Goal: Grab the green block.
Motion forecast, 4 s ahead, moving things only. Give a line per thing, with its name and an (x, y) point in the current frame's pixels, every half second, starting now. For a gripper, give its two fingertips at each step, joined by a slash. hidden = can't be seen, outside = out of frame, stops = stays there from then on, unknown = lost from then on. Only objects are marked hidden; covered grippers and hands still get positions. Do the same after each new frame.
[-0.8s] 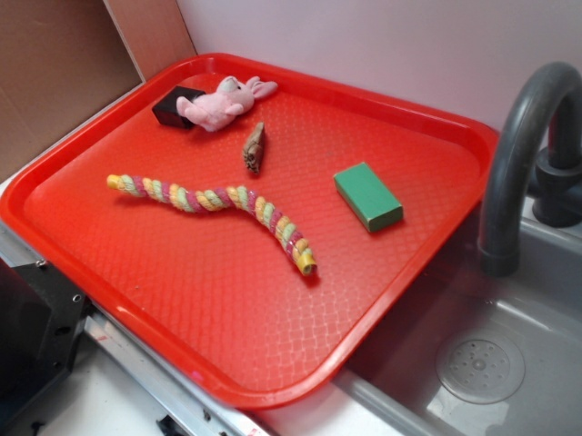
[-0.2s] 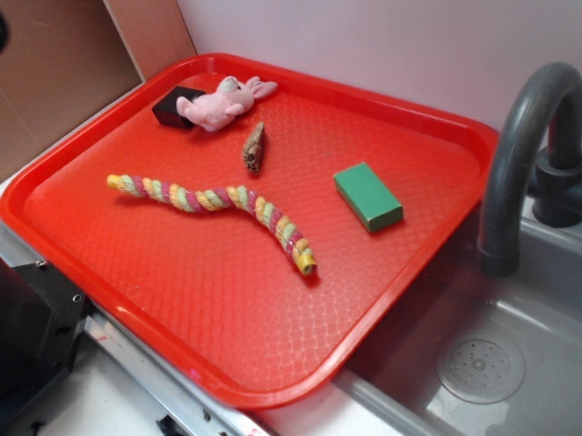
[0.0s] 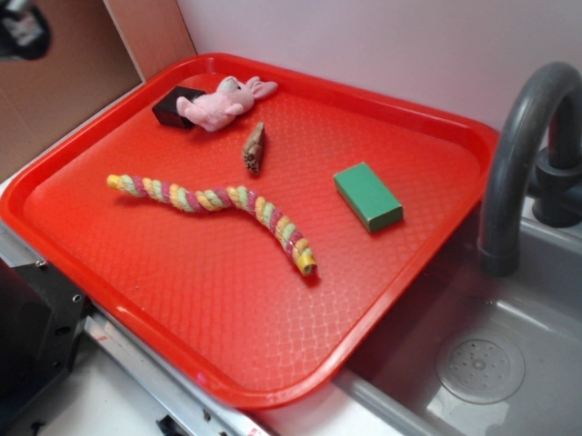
green block: (368, 196) (368, 196) (368, 196) (368, 196) (368, 196) (376, 195) (383, 190) (317, 155) (158, 11)
robot's right gripper: outside/(23, 55) (87, 107)/(172, 81) (215, 145)/(297, 109) (290, 167)/(367, 136) (327, 198)/(401, 173) (347, 218)/(420, 197) (359, 211)/(416, 196) (305, 174)/(366, 161) (156, 39)/(211, 18)

